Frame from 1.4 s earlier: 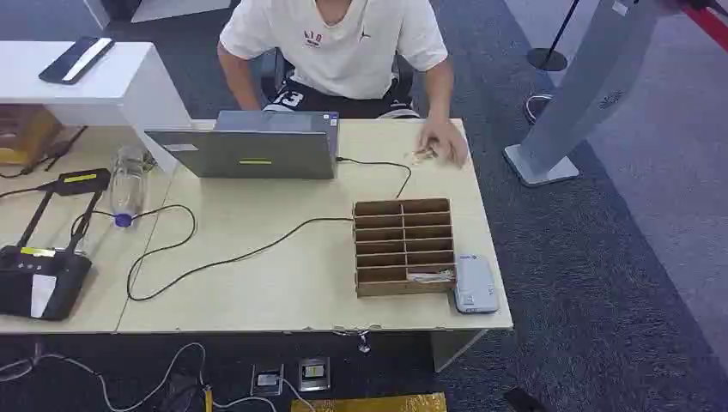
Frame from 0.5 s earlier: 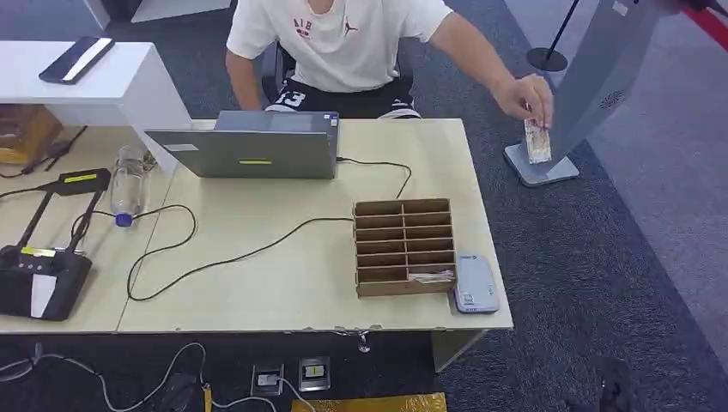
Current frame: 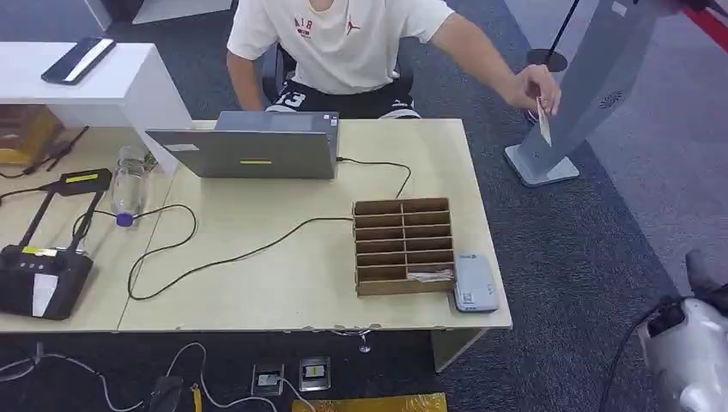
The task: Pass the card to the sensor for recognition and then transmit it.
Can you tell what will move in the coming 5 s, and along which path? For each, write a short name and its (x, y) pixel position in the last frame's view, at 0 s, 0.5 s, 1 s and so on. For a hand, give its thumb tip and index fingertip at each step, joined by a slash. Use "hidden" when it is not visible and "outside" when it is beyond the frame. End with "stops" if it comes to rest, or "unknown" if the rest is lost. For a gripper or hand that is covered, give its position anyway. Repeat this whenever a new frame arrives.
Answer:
beige printed card: (544, 122) (536, 112) (527, 102) (516, 99) (491, 121) (521, 130) (532, 154) (529, 204) (518, 237) (503, 250) (495, 259)
human hand on the right: (535, 108)/(548, 109) (521, 98)/(534, 97) (507, 88)/(520, 86) (492, 85)/(504, 82) (472, 112)/(482, 112) (438, 125)/(448, 128) (441, 145)/(462, 149) (443, 151)/(469, 157) stops
right robot hand: (693, 253)/(726, 264) (640, 200)/(670, 187) (588, 147)/(614, 110) (541, 108)/(561, 55) (517, 125)/(518, 89) (522, 135)/(515, 124) (531, 158)/(523, 147) (529, 207)/(523, 196) (520, 239)/(515, 228) (506, 251)/(503, 241) (499, 260)/(495, 250)
left robot hand: (179, 387)/(168, 377) (184, 384)/(172, 372) (190, 381)/(176, 367) (195, 379)/(179, 363) (195, 379)/(179, 363) (195, 379)/(179, 363) (192, 383)/(177, 370) (191, 386)/(176, 376) stops

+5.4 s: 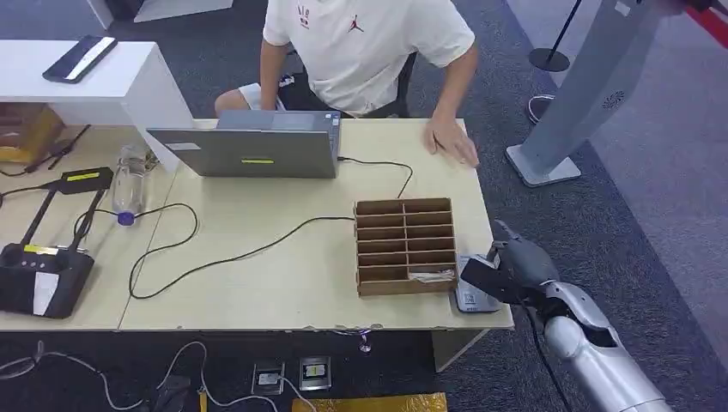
beige printed card: (488, 263) (486, 265) (488, 266) (519, 205) (501, 174) (484, 144) (450, 135) (403, 147) (382, 148) stops
human hand on the left: outside outside outside outside outside outside outside (263, 80)/(257, 88) outside (279, 89)/(273, 96) (283, 110)/(272, 110)
human hand on the right: (432, 151)/(460, 160) (424, 148)/(450, 163) (424, 147)/(430, 158) (431, 147)/(430, 156) (441, 144)/(440, 156) (451, 141)/(450, 156) (440, 141)/(441, 155) (404, 142)/(407, 152) (389, 140)/(391, 149) (398, 146)/(399, 156) (413, 155)/(413, 165)
right robot hand: (493, 264)/(488, 255) (490, 266)/(487, 257) (493, 267)/(489, 258) (522, 207)/(516, 198) (506, 177)/(502, 167) (491, 147)/(487, 137) (472, 133)/(475, 108) (450, 139)/(470, 87) (440, 162)/(462, 99) (438, 224)/(448, 150) (438, 266)/(443, 191)
left robot hand: (191, 388)/(176, 378) (191, 388)/(176, 378) (191, 388)/(176, 378) (193, 378)/(179, 368) (196, 376)/(181, 363) (199, 374)/(184, 358) (200, 373)/(185, 355) (200, 375)/(184, 358) (198, 378)/(181, 365) (194, 383)/(178, 372) (191, 388)/(176, 378)

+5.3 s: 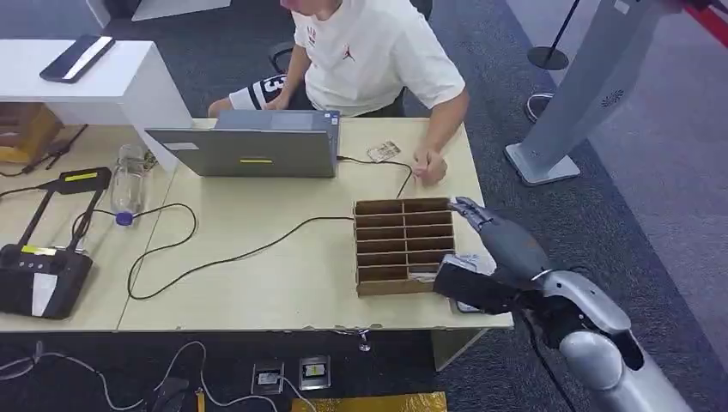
white card: (431, 275) (431, 275) (431, 275) (431, 275) (431, 275) (431, 275) (429, 277) (434, 270) (453, 214) (472, 158) (474, 128)
human hand on the right: (417, 164)/(415, 172) (416, 165)/(414, 172) (416, 165)/(413, 172) (416, 165)/(413, 172) (416, 165)/(413, 172) (416, 165)/(413, 173) (415, 166)/(413, 173) (419, 164)/(418, 171) (438, 151)/(442, 158) (456, 138)/(466, 146) (462, 130)/(473, 140)
right robot hand: (441, 273)/(448, 205) (432, 294)/(438, 229) (427, 300)/(428, 235) (427, 298)/(428, 233) (423, 300)/(427, 239) (426, 298)/(427, 248) (432, 287)/(433, 271) (436, 277)/(434, 264) (456, 222)/(453, 205) (475, 167)/(472, 146) (480, 138)/(478, 106)
left robot hand: (191, 388)/(176, 378) (191, 388)/(176, 378) (191, 388)/(176, 378) (191, 388)/(176, 378) (191, 388)/(176, 378) (191, 388)/(176, 378) (191, 388)/(176, 378) (192, 387)/(177, 376) (194, 383)/(179, 370) (197, 378)/(182, 363) (199, 376)/(183, 358)

